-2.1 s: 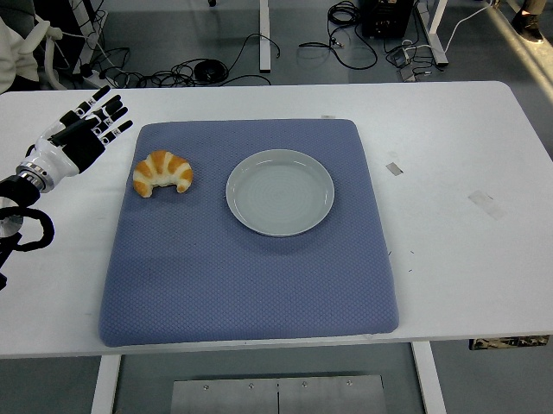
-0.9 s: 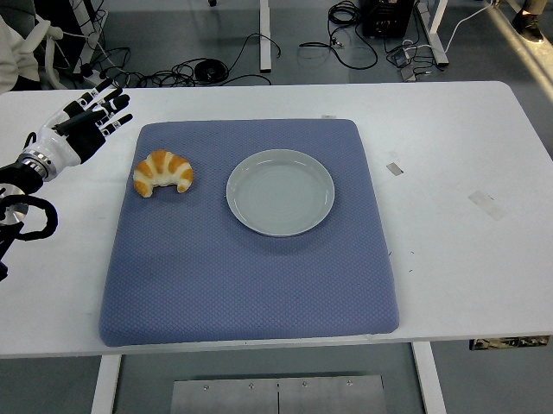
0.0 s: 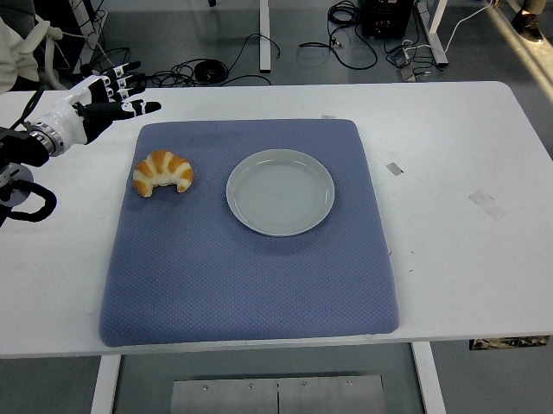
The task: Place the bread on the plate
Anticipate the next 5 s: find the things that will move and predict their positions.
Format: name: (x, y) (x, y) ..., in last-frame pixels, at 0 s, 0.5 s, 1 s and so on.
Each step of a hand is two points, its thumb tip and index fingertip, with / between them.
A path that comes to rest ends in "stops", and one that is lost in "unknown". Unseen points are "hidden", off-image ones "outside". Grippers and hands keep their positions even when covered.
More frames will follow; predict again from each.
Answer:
croissant: (163, 172) (163, 172) (163, 172) (163, 172) (163, 172) (163, 172) (163, 172) (163, 172) (163, 172) (163, 169) (174, 158)
black and white robot hand: (160, 106)/(140, 63) (163, 129)/(154, 75) (167, 147)/(167, 88) (164, 156)/(167, 93) (153, 168)/(163, 104) (142, 174)/(154, 113) (147, 185)/(162, 127) (167, 185)/(182, 136) (166, 183)/(181, 144) (165, 178)/(179, 146) (177, 160)/(188, 140)

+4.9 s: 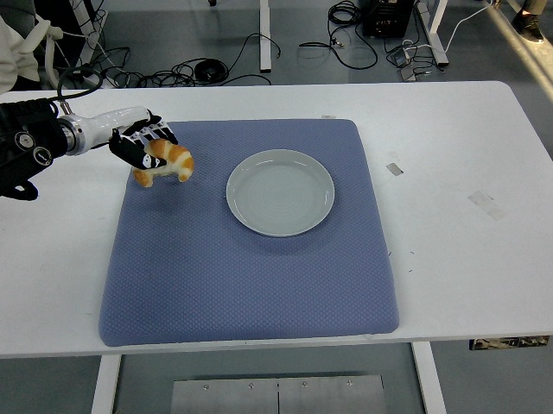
croissant: (163, 161) (215, 148) (257, 159) (274, 181) (269, 183) (272, 184) (279, 185) stops
black and white robot hand: (166, 163)/(177, 143) (216, 150)/(230, 131) (261, 161)/(276, 144) (276, 184)/(293, 167) (272, 185)/(289, 169) (275, 187)/(290, 170) (280, 190)/(299, 165) (279, 190)/(305, 145) (274, 164)/(293, 108) (250, 121)/(250, 63) (198, 89)/(180, 40)

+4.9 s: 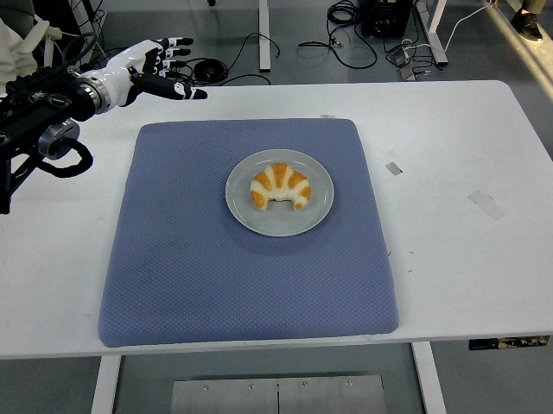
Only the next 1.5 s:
black and white robot hand: (206, 95)/(193, 41) (166, 69)/(136, 37) (172, 86)/(140, 68) (171, 83)/(138, 74)

